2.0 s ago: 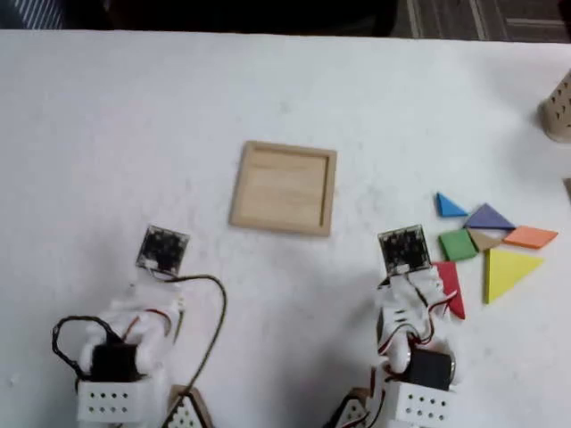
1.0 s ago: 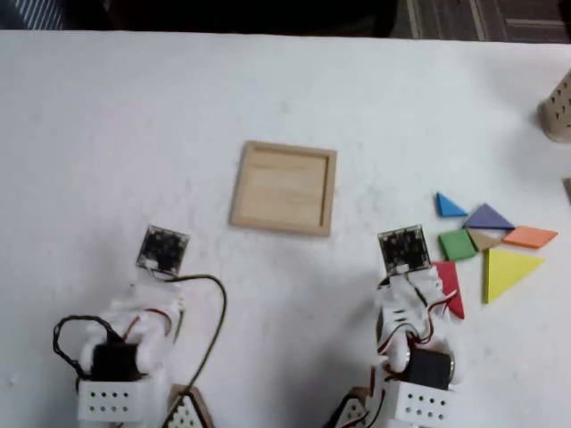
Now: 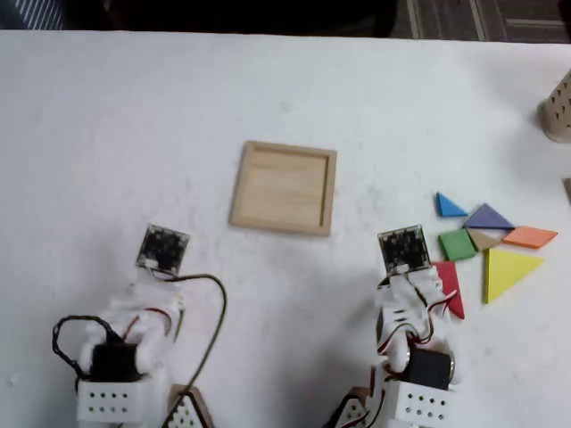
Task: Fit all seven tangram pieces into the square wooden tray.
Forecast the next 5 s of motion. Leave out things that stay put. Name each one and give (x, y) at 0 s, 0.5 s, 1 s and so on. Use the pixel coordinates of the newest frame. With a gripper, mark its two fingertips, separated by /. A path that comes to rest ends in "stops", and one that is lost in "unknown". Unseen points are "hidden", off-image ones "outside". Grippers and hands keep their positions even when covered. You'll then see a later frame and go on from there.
square wooden tray: (285, 188) (285, 188) (285, 188) (285, 188) (283, 193) (273, 217) (259, 223) (247, 213) stops
left gripper: (157, 300)/(167, 302) (143, 250)/(157, 251) (155, 206)/(173, 209) (199, 196)/(218, 200) (233, 192)/(251, 197) (223, 210)/(238, 214) (209, 217)/(225, 220) (195, 211)/(220, 213) (186, 215)/(208, 216) (169, 218)/(181, 218) (157, 215)/(169, 215)
right gripper: (409, 287)/(397, 290) (409, 287)/(397, 290) (409, 287)/(397, 290) (409, 287)/(397, 290) (409, 287)/(397, 290) (409, 287)/(397, 290) (409, 287)/(397, 290) (409, 287)/(397, 290) (404, 281)/(391, 284) (379, 257)/(361, 263) (336, 221)/(305, 231)

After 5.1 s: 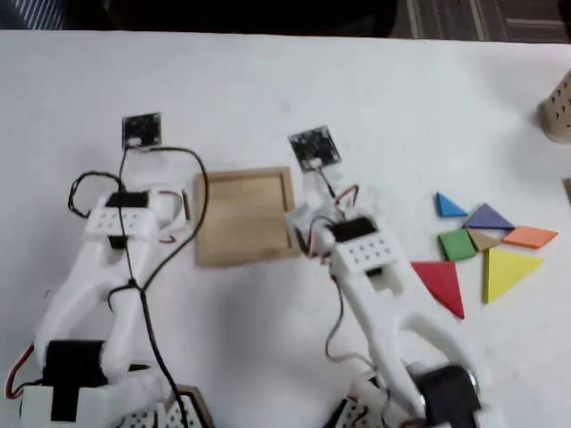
square wooden tray: (247, 217) (247, 217) (247, 217) (249, 218) (252, 235) (277, 243) (285, 244) stops
green square: (457, 244) (457, 244) (457, 244) (457, 244) (457, 244) (457, 244) (457, 244) (457, 244) (456, 244) (452, 245) (445, 247)
right gripper: (327, 214)/(294, 225) (307, 209)/(279, 218) (304, 210)/(279, 219) (296, 210)/(277, 218) (303, 218)/(291, 222) (339, 220)/(322, 225) (407, 215)/(383, 216) (498, 210)/(474, 209) (500, 212)/(479, 233) (497, 216)/(474, 244) (486, 213)/(464, 235)

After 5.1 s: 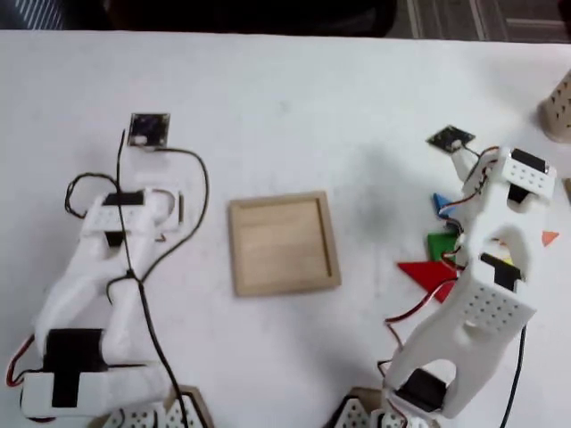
purple triangle: hidden hidden hidden (480, 218) (480, 218) (480, 218) hidden hidden (478, 218) (482, 220) (495, 273)
right gripper: (484, 212)/(462, 234) (480, 208)/(464, 236) (479, 206)/(466, 237) (484, 208)/(470, 236) (492, 210)/(477, 235) (491, 209)/(476, 233) (484, 206)/(469, 230) (482, 206)/(467, 230) (484, 209)/(469, 230) (491, 204)/(477, 223) (492, 191)/(479, 207)

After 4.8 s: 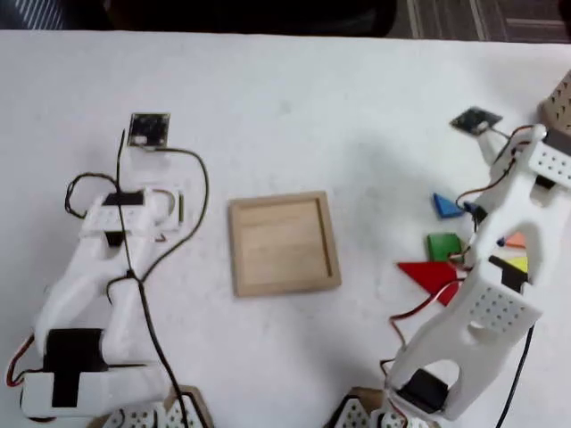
purple triangle: (490, 223) (503, 348) hidden (506, 373) (506, 368) (506, 364) (504, 364) (502, 365) hidden hidden (501, 381)
right gripper: (500, 198)/(485, 215) (482, 182)/(468, 195) (520, 255)/(506, 269) (521, 353)/(497, 374) (521, 357)/(497, 380) (520, 353)/(496, 376) (519, 355)/(493, 372) (517, 358)/(491, 371) (514, 358)/(489, 370) (511, 358)/(488, 368) (524, 351)/(499, 357)

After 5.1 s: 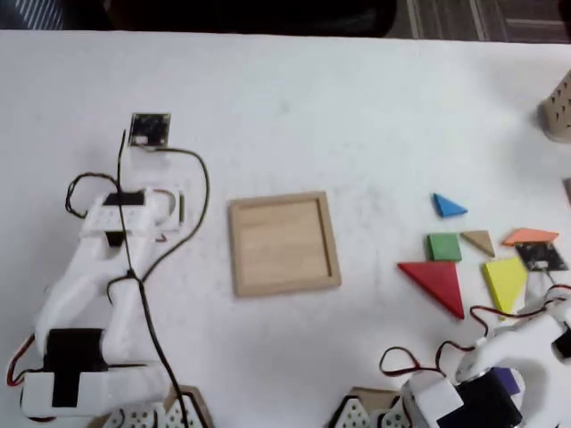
purple triangle: (501, 381) hidden hidden (506, 344) hidden hidden hidden hidden hidden hidden hidden
right gripper: (526, 350)/(501, 355) (530, 368)/(507, 370) (528, 366)/(505, 367) (524, 359)/(501, 360) (522, 351)/(498, 347) (520, 340)/(496, 330) (519, 330)/(493, 314) (518, 326)/(494, 310) (517, 322)/(497, 306) (522, 323)/(504, 306) (499, 298)/(479, 286)

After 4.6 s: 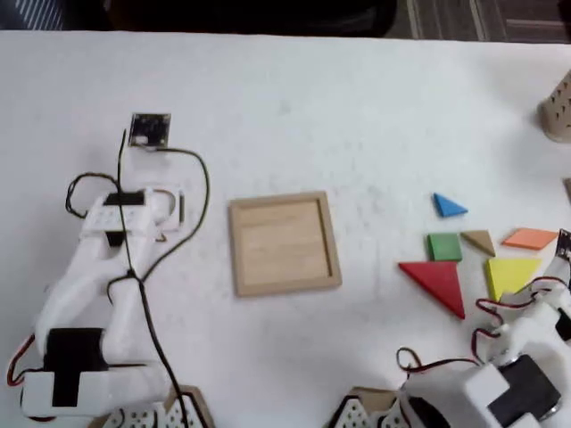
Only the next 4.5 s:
left gripper: (151, 213)/(162, 214) (151, 213)/(162, 214) (151, 213)/(162, 214) (151, 213)/(162, 214) (151, 213)/(175, 214) (151, 213)/(185, 213) stops
right gripper: (523, 324)/(505, 307) (493, 292)/(473, 281) (463, 260)/(440, 254) (434, 228)/(408, 228) (400, 235)/(369, 239) (432, 277)/(399, 277) (433, 302)/(401, 298) (425, 298)/(396, 297) (415, 295)/(389, 296) (412, 289)/(389, 291)

